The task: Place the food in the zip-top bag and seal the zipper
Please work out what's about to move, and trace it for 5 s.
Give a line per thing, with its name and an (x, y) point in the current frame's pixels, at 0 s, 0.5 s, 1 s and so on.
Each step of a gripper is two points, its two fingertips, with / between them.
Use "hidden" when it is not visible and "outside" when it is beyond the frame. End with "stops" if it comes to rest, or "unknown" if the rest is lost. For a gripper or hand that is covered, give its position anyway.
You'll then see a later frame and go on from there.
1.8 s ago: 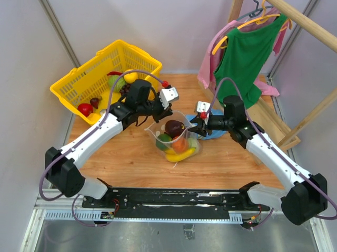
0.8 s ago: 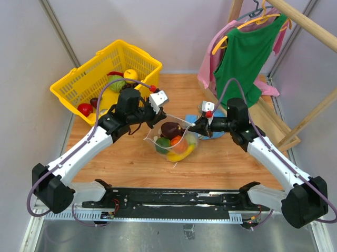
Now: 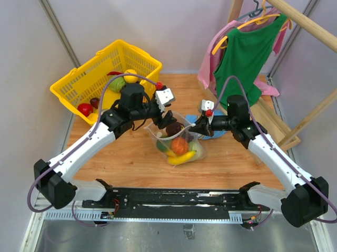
robot's left gripper: (171, 106)/(177, 120) (182, 109)/(184, 123) (187, 124)/(187, 124) (183, 125)/(183, 125) (182, 124)/(182, 124) (180, 119)/(181, 124) (185, 117)/(187, 128) (188, 119)/(189, 128) (186, 123)/(187, 129) (186, 126)/(186, 126) (187, 126)/(187, 126)

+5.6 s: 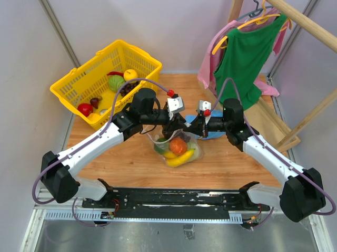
clear zip-top bag of toy food: (176, 145) (176, 145) (176, 145) (176, 145) (175, 145) (171, 144) (166, 144) (166, 144) (167, 145) (169, 144) (170, 143)
robot's left gripper: (186, 123)/(187, 127) (188, 123)/(189, 128) (188, 128)/(188, 129) (185, 128)/(185, 129) (182, 127)/(182, 128) (175, 125)/(176, 126) (174, 126)/(174, 127) (175, 127)/(175, 127) (175, 127)/(176, 127) (175, 125)/(175, 126) (171, 128)/(172, 128)
robot's right gripper: (183, 130)/(183, 129) (183, 130)/(183, 130) (183, 131)/(183, 130) (184, 130)/(184, 130) (184, 129)/(184, 129) (186, 126)/(186, 126) (182, 129)/(182, 121) (178, 126)/(178, 121) (177, 127)/(177, 123) (178, 123)/(178, 122) (186, 120)/(186, 119)

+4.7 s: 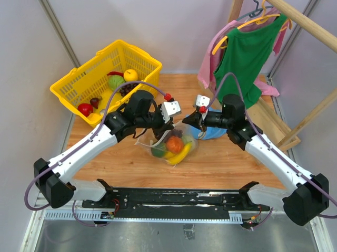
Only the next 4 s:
clear zip-top bag of toy food: (170, 143) (170, 142) (177, 138) (181, 135) (179, 133) (171, 132) (165, 132) stops
robot's left gripper: (174, 127)/(174, 127) (167, 128)/(167, 129) (162, 129)/(162, 130) (155, 132)/(155, 133) (149, 132)/(149, 133) (144, 134)/(144, 134) (129, 132)/(138, 133) (105, 129)/(122, 128) (97, 136)/(115, 134)
robot's right gripper: (183, 120)/(183, 120) (190, 118)/(190, 117) (201, 112)/(202, 112) (209, 111)/(209, 110) (208, 110)/(208, 110) (202, 107)/(205, 105) (204, 105)/(222, 99) (227, 109)/(249, 107) (236, 124)/(259, 123)

